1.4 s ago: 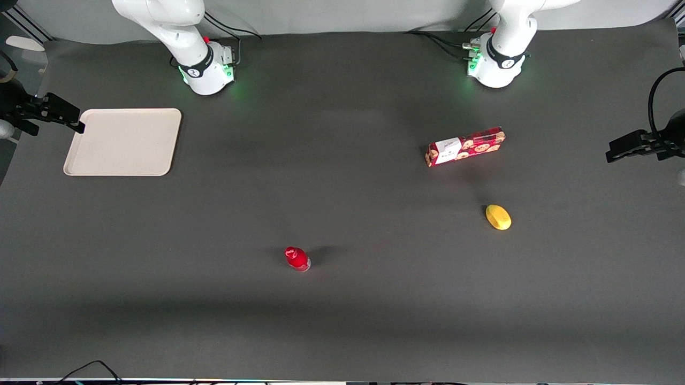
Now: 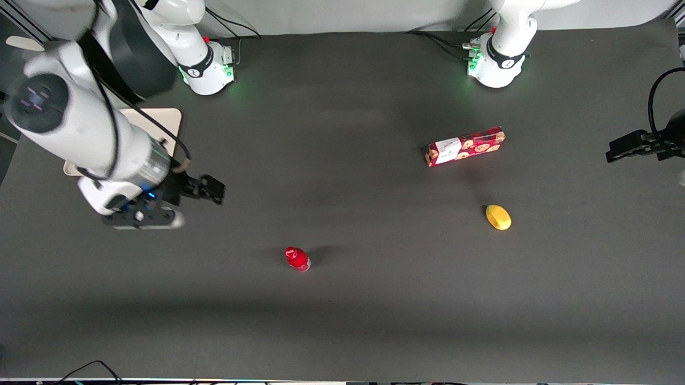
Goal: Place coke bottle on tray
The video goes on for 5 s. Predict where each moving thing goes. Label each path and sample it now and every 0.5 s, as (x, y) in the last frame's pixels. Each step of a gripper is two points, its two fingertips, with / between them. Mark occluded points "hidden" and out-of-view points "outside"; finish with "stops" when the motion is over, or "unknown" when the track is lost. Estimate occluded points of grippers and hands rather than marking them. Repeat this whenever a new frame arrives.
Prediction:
red coke bottle: (298, 259) (298, 259) (298, 259) (298, 259) (298, 259) (300, 261) (288, 248) (220, 193) (148, 135) (86, 125) (32, 120)
gripper: (181, 201)/(220, 200) (241, 236)/(275, 240) (267, 249)/(298, 257) (275, 250)/(305, 258) (286, 251)/(303, 256) (289, 253)/(300, 256) (280, 238)/(292, 240) (239, 182)/(253, 183) (126, 119)/(143, 117) (38, 95)/(55, 93) outside/(9, 108)

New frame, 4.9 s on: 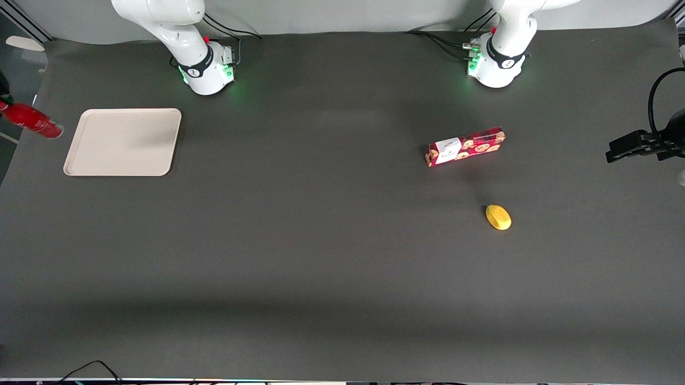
red coke bottle: (31, 119) (41, 132) (51, 145) (59, 155) (63, 156) stops
gripper: outside/(14, 104) (7, 134)/(20, 131) (29, 145)/(39, 141) (38, 148)/(47, 144) (39, 147)/(49, 144) (37, 144)/(47, 140) (40, 145)/(52, 140) (22, 150)/(50, 139) outside/(14, 138) outside/(25, 133) (51, 143)/(93, 135)

